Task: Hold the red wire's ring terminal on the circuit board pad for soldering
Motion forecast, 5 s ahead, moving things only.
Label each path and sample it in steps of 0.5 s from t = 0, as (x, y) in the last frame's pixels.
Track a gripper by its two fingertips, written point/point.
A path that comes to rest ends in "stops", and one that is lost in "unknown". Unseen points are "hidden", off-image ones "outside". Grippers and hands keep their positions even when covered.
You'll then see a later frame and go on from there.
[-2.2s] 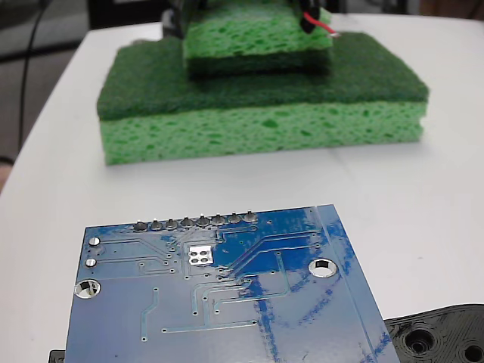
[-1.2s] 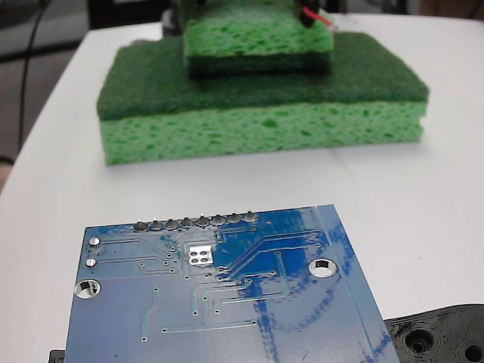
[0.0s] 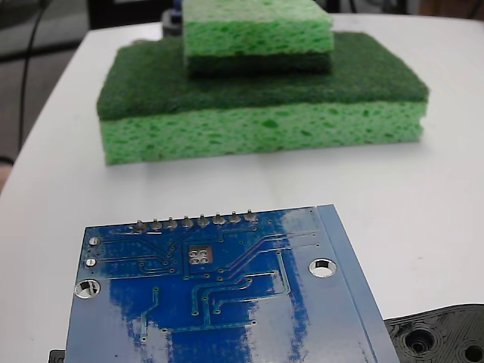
red wire with ring terminal: hidden hidden (212, 27) (206, 72) (195, 113) (191, 151) (194, 166) (196, 180) (199, 193) (204, 200) (208, 197)
black gripper: outside outside outside (24, 59)/(210, 36) (13, 86)/(201, 64) (11, 114)/(198, 93) (14, 126)/(200, 106) (15, 136)/(202, 116) (18, 147)/(204, 126) (23, 154)/(208, 134) (25, 152)/(210, 132)

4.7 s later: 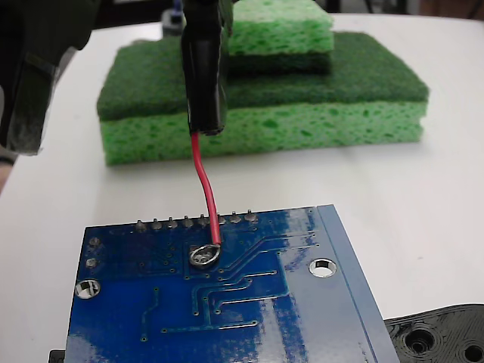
red wire with ring terminal: (208, 198) (208, 197) (209, 196) (209, 197) (211, 195) (211, 187) (221, 66) hidden hidden hidden hidden
metal soldering iron: hidden (348, 144) (351, 165) (353, 166) (299, 53) hidden hidden hidden hidden hidden hidden
black gripper: (24, 152)/(210, 132) (25, 152)/(210, 132) (26, 152)/(211, 132) (26, 153)/(212, 133) (26, 150)/(212, 130) (25, 142)/(212, 121) outside outside outside outside outside

